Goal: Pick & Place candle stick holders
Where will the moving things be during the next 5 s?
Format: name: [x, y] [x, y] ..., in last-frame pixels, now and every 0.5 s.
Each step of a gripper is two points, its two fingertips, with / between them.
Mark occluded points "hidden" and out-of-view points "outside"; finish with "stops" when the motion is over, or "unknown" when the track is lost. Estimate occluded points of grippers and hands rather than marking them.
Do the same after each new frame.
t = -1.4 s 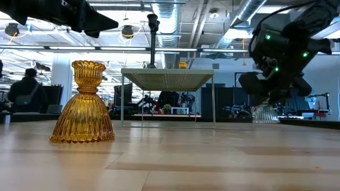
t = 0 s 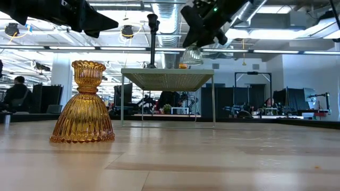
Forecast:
clear glass candlestick holder: [193, 51] [190, 55] [187, 60] [184, 64] stops
robot's right gripper: [184, 47]/[189, 49] [177, 59]/[182, 61] [177, 61]/[182, 63] [177, 62]/[181, 64] [177, 62]/[181, 64] [175, 60]/[179, 62] [174, 60]/[180, 62] [175, 62]/[182, 65] [178, 65]/[185, 68] [181, 67]/[186, 69] [181, 64]/[188, 67]

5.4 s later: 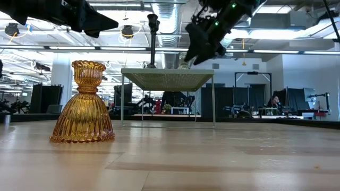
amber glass candlestick holder: [84, 102] [84, 102] [84, 102] [84, 102] [87, 102] [112, 103] [164, 106] [183, 107] stops
robot's left gripper: [117, 25]/[117, 25] [117, 27]/[117, 27] [89, 59]/[88, 59] [49, 66]/[48, 66] [54, 87]/[53, 87] [100, 103]/[100, 103] [164, 113]/[164, 113] [171, 70]/[171, 70] [108, 9]/[107, 9] [93, 5]/[92, 5] [93, 5]/[93, 5]
robot's right gripper: [185, 62]/[194, 65] [218, 52]/[221, 56] [231, 60]/[231, 61] [219, 43]/[219, 43] [213, 37]/[213, 37] [215, 42]/[215, 42] [220, 34]/[220, 34] [226, 32]/[226, 32] [217, 87]/[217, 87] [222, 98]/[222, 98] [219, 114]/[219, 114]

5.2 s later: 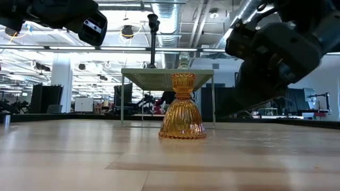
amber glass candlestick holder: [183, 107] [183, 107] [183, 107] [183, 107] [178, 107] [179, 86] [184, 51] [184, 37] [185, 48] [186, 55] [187, 55]
robot's right gripper: [217, 116]/[217, 116] [210, 116]/[210, 117] [195, 88]/[197, 104] [176, 85]/[183, 102] [153, 112]/[164, 121] [155, 101]/[160, 106] [164, 63]/[167, 70] [170, 22]/[173, 29] [174, 45]/[178, 49] [171, 59]/[176, 62] [173, 60]/[177, 63]

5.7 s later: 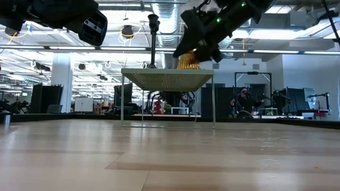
robot's left gripper: [93, 5]/[93, 4] [93, 5]/[92, 4] [92, 4]/[91, 3] outside [126, 21]/[126, 20] [127, 22]/[127, 21] [126, 28]/[126, 28] stops
robot's right gripper: [174, 58]/[183, 65] [183, 23]/[191, 34] [206, 9]/[207, 18] [216, 20]/[216, 20] [220, 28]/[220, 28] [230, 26]/[230, 26] [243, 13]/[243, 13] [256, 19]/[256, 19] [263, 23]/[263, 23] [266, 28]/[266, 28] [261, 47]/[261, 47]

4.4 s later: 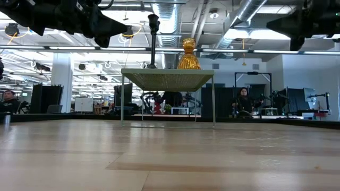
robot's left gripper: [126, 29]/[126, 29] [126, 29]/[126, 29] [127, 29]/[126, 29] [127, 29]/[126, 29] [123, 36]/[123, 35] [105, 15]/[105, 15] [92, 16]/[91, 16] [91, 32]/[91, 32] [89, 54]/[89, 53] [87, 69]/[86, 69] [86, 80]/[85, 80]
robot's right gripper: [266, 26]/[266, 26] [261, 45]/[261, 45] [262, 49]/[262, 49] [264, 50]/[264, 50] stops

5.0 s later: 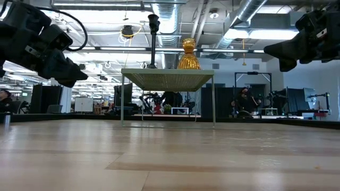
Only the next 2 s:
robot's left gripper: [86, 80]/[85, 80] [84, 89]/[83, 89] stops

